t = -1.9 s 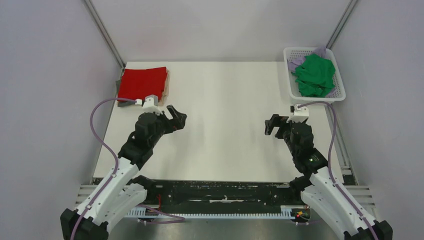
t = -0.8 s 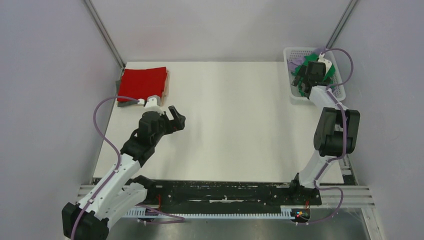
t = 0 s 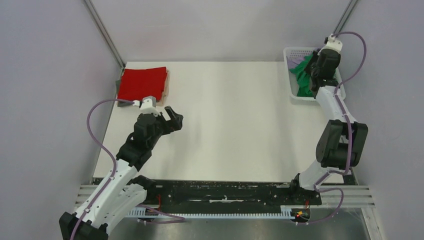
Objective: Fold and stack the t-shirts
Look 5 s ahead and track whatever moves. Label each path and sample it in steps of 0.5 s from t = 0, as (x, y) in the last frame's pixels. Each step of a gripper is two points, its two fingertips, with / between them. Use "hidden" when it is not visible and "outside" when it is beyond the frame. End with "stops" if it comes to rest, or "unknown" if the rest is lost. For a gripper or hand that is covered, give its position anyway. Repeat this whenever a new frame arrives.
green t-shirt: (313, 75) (273, 72) (231, 98) (222, 104) (228, 124) (229, 126) (229, 126) (230, 125) (224, 123) (203, 113) (207, 128)
robot's left gripper: (165, 120)/(181, 116) (165, 120)/(181, 116) (161, 122)/(177, 117) (159, 125)/(175, 119) (167, 131)/(183, 125) (181, 146)/(194, 141) (196, 143)/(199, 141) (199, 136)/(199, 136) (190, 120)/(190, 120) (161, 87)/(161, 87) (139, 97)/(139, 97)
robot's right gripper: (310, 62)/(310, 62) (251, 34)/(252, 34) (227, 42)/(227, 41) (220, 44)/(220, 44) (266, 91)/(269, 91) (264, 115)/(283, 114) (235, 136)/(248, 132) (239, 137)/(247, 134) (257, 123)/(258, 123) (277, 90)/(277, 90) (301, 82)/(302, 82)

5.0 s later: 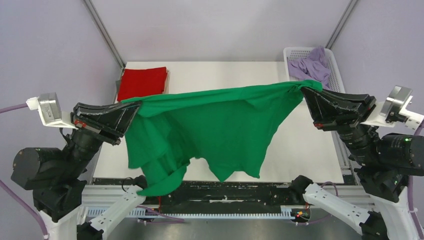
green t-shirt: (208, 129) (227, 134) (231, 135) (231, 135) (231, 135) (232, 134) (231, 133) (230, 126) (230, 121) (231, 119) (226, 105)
robot's left gripper: (140, 96)/(140, 96) (184, 79)/(186, 78) (177, 95)/(193, 93) (194, 123)/(210, 121) (201, 121)/(210, 120) (203, 114)/(206, 114) (201, 104)/(201, 104) (179, 74)/(193, 70) (177, 93)/(193, 89) (182, 117)/(196, 112) (181, 114)/(195, 107)
robot's right gripper: (303, 80)/(303, 80) (273, 62)/(274, 62) (253, 80)/(271, 75) (249, 131)/(267, 128) (247, 139)/(263, 136) (249, 138)/(266, 136) (250, 138)/(268, 135) (250, 130)/(267, 126) (253, 126)/(272, 124) (255, 134)/(273, 133) (254, 100)/(271, 100)

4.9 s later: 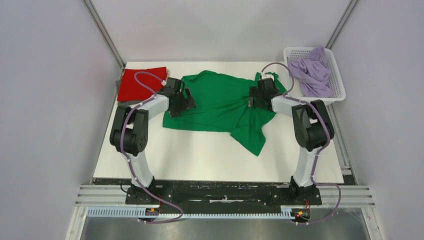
green t-shirt: (226, 105) (224, 105) (224, 105) (224, 105) (224, 105) (224, 105) (223, 106) (223, 106) (223, 105) (228, 97) (210, 93)
robot's left gripper: (181, 114)/(195, 107) (170, 129)/(185, 122) (154, 138)/(166, 129) (160, 138)/(166, 133) (166, 133)/(166, 133) (164, 129)/(164, 129) (164, 132)/(164, 132) (164, 132)/(164, 132) (164, 133)/(164, 133) (157, 102)/(157, 102) (114, 76)/(114, 76)
robot's right gripper: (254, 103)/(271, 104) (263, 99)/(281, 100) (268, 113)/(286, 115) (268, 120)/(287, 121) (273, 124)/(292, 127) (255, 142)/(273, 139) (254, 151)/(265, 147) (255, 147)/(265, 145) (261, 143)/(261, 143) (277, 96)/(278, 96) (319, 57)/(320, 57)

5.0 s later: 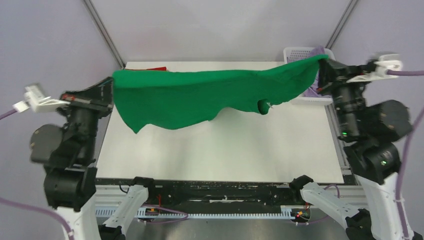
green t-shirt: (209, 93) (228, 136) (227, 141) (225, 147) stops
robot's left gripper: (110, 75)/(110, 75) (65, 98)/(65, 98) (145, 92)/(145, 92) (158, 102)/(170, 91) (175, 115)/(189, 106) (174, 127)/(189, 120) (171, 127)/(186, 121) stops
robot's right gripper: (324, 55)/(325, 55) (397, 53)/(398, 53) (300, 54)/(300, 54) (256, 82)/(273, 77) (250, 109)/(267, 107) (241, 111)/(257, 110) (238, 105)/(254, 104) (238, 102)/(254, 100) (234, 102)/(250, 101) (226, 91)/(240, 90) (223, 78)/(238, 75)

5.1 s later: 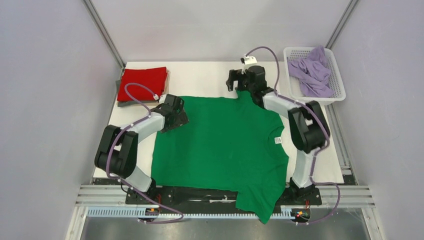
green t-shirt: (225, 146) (225, 146) (226, 137) (228, 128) (229, 122) stops
robot's left gripper: (168, 128)/(184, 122) (173, 116)/(189, 110) (177, 113)/(192, 107) (178, 100)/(193, 95) (178, 98)/(192, 93) (168, 131)/(185, 124) (159, 162)/(170, 150) (163, 162)/(168, 155) (163, 158)/(165, 156) (161, 151)/(161, 151) (164, 146)/(164, 146)
robot's right gripper: (228, 82)/(244, 79) (252, 117)/(270, 114) (254, 109)/(271, 107) (255, 94)/(271, 94) (256, 93)/(273, 93) (269, 111)/(288, 112) (270, 117)/(289, 118) (270, 119)/(289, 120) (270, 119)/(289, 120) (268, 123)/(286, 123) (249, 152)/(264, 144)

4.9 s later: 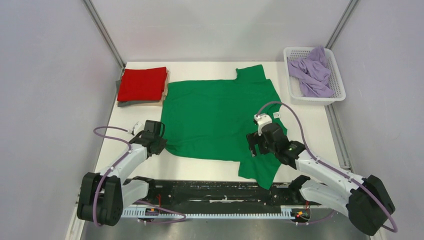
green t-shirt: (228, 121) (228, 121) (228, 122) (227, 126) (227, 123) (225, 117) (225, 113) stops
robot's left gripper: (164, 146)/(164, 146) (164, 146)/(164, 146) (164, 146)/(164, 146) (159, 155)/(159, 155) (159, 147)/(159, 147) (163, 133)/(163, 133) (164, 124)/(164, 124) (165, 120)/(167, 118) (159, 114)/(171, 101) (176, 127)/(189, 116) (177, 129)/(190, 119)
robot's right gripper: (250, 148)/(265, 141) (250, 177)/(258, 167) (254, 174)/(256, 172) (256, 183)/(256, 182) (257, 164)/(258, 164) (261, 145)/(261, 145) (263, 134)/(263, 134) (259, 125)/(264, 122) (259, 113)/(277, 105) (231, 147)/(243, 135) (244, 142)/(259, 133)

